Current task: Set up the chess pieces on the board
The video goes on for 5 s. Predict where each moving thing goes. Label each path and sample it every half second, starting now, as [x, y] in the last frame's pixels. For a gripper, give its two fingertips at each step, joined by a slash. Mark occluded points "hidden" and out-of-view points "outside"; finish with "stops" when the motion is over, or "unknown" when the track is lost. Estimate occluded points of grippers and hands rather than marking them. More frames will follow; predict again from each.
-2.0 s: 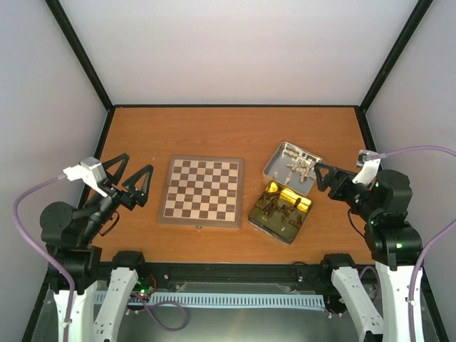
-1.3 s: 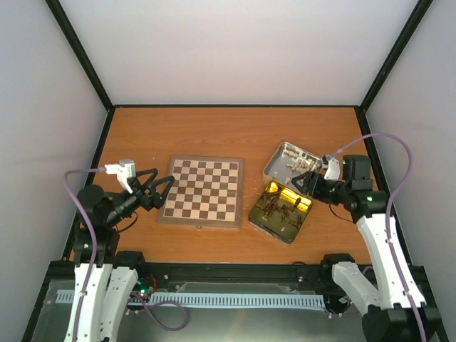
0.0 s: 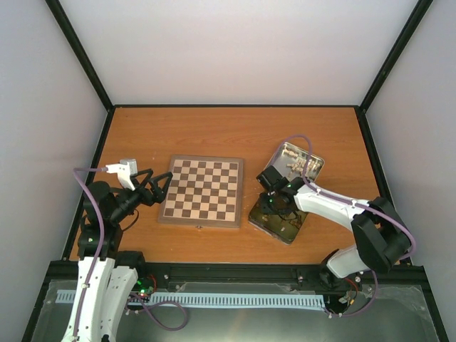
dark chess piece: hidden hidden [239, 197] hidden hidden hidden hidden hidden hidden [221, 214] [221, 214]
left gripper: [152, 170]/[172, 173] [151, 170]/[171, 173] [150, 170]/[171, 173] [149, 170]/[170, 174] [144, 170]/[166, 172] stops
right gripper: [264, 210]/[269, 204] [258, 207]/[262, 202] [242, 198]/[243, 194] [224, 205]/[223, 202] [220, 211]/[218, 208] [219, 213]/[218, 209] [218, 215]/[219, 211] [219, 217]/[221, 212] [221, 214]/[221, 207] [223, 210]/[220, 203] [248, 210]/[245, 203]

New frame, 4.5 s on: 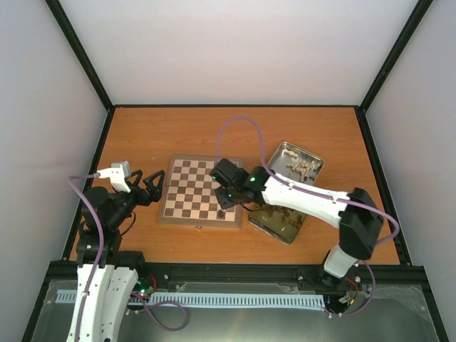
left gripper: [141, 170]/[164, 171] [141, 170]/[164, 171] [141, 170]/[164, 171] [141, 171]/[164, 171] [142, 171]/[165, 171] [143, 171]/[165, 171] [144, 171]/[166, 170] [144, 171]/[166, 170] [145, 171]/[167, 171] [154, 173]/[172, 174] [162, 176]/[178, 177]
right gripper: [223, 209]/[220, 202] [250, 211]/[248, 203] [275, 212]/[274, 204] [272, 212]/[274, 204] [271, 211]/[274, 204] [270, 211]/[274, 204] [269, 210]/[274, 204] [266, 206]/[271, 201] [263, 202]/[267, 198] [259, 198]/[262, 194] [255, 193]/[257, 190]

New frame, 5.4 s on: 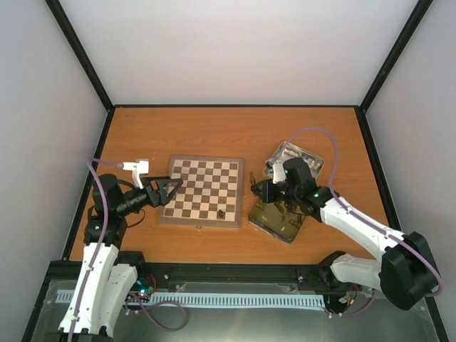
tall dark chess piece: [253, 181] [227, 192] [213, 198] [209, 203] [207, 204] [210, 204] [217, 204] [225, 202] [226, 202] [227, 202] [246, 194]
left gripper: [170, 177]/[182, 180] [196, 183]/[201, 186] [206, 188]/[208, 190] [207, 192]/[208, 194] [208, 196]/[209, 198] [201, 189]/[202, 192] [191, 188]/[191, 193] [190, 199]/[190, 204] [190, 205]/[190, 209] [189, 206]/[190, 210] [190, 198]/[190, 202]
right gripper: [252, 190]/[252, 186] [229, 200]/[230, 197] [216, 207]/[216, 204] [212, 210]/[212, 207] [210, 210]/[210, 207] [209, 210]/[210, 206] [216, 207]/[216, 204] [222, 203]/[223, 200] [224, 202]/[224, 199] [224, 202]/[224, 198] [245, 196]/[247, 192]

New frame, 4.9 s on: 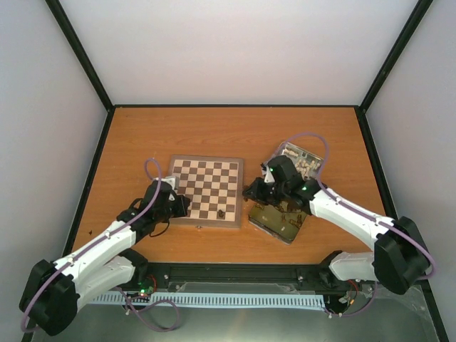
left gripper: [190, 198]/[190, 202] [192, 195]/[192, 200] [192, 194]/[193, 198] [193, 194]/[193, 198] [191, 188]/[192, 193] [189, 183]/[190, 187] [182, 182]/[184, 186] [177, 181]/[180, 185] [177, 181]/[180, 185] [179, 180]/[181, 183] [179, 167]/[181, 170]
right gripper: [243, 194]/[244, 191] [263, 204]/[266, 199] [267, 209]/[269, 202] [260, 209]/[263, 203] [245, 209]/[247, 201] [230, 208]/[230, 199] [225, 215]/[223, 206] [222, 219]/[219, 212] [222, 216]/[220, 211] [225, 206]/[223, 202] [230, 192]/[229, 184]

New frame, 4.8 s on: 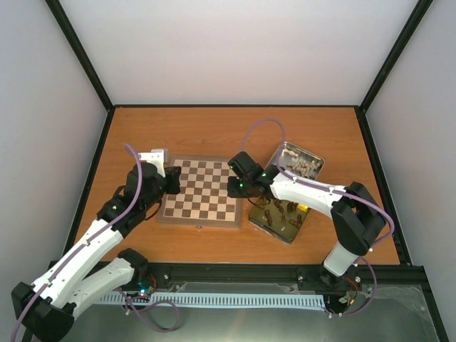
dark chess piece: hidden [226, 190] hidden hidden hidden hidden [229, 185] [241, 189] [259, 195] hidden hidden
left gripper: [179, 167]/[181, 170] [180, 167]/[182, 171] [182, 170]/[184, 174] [186, 174]/[187, 179] [186, 175]/[187, 179] [186, 175]/[187, 179] [202, 180]/[202, 185] [214, 187]/[215, 191] [222, 193]/[223, 196] [222, 191]/[223, 195] [222, 187]/[223, 191]
right gripper: [229, 196]/[228, 189] [231, 182]/[230, 174] [229, 182]/[227, 174] [226, 193]/[222, 186] [222, 195]/[221, 188] [222, 192]/[220, 187] [225, 186]/[225, 183] [238, 188]/[239, 184] [258, 196]/[259, 192] [263, 205]/[264, 199] [266, 212]/[267, 205]

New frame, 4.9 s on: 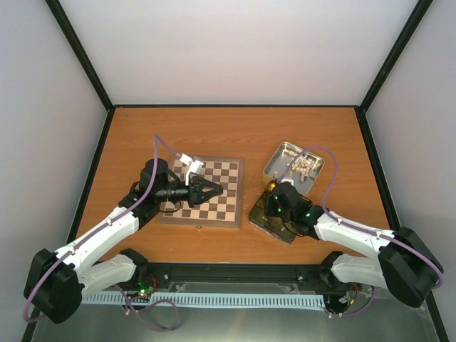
left gripper: [222, 187]/[223, 192] [219, 183]/[219, 187] [216, 178]/[216, 182] [216, 175]/[216, 179] [215, 174]/[216, 177] [214, 174]/[215, 178] [214, 175]/[214, 178] [215, 175]/[215, 179] [226, 184]/[226, 188] [252, 198]/[252, 201] [263, 203]/[263, 207]
right gripper: [266, 212]/[267, 204] [266, 213]/[267, 205] [267, 213]/[268, 205] [268, 209]/[271, 203] [269, 201]/[274, 198] [268, 197]/[274, 196] [269, 197]/[274, 196] [268, 196]/[274, 195] [272, 192]/[275, 189] [279, 196]/[282, 192] [276, 200]/[280, 195]

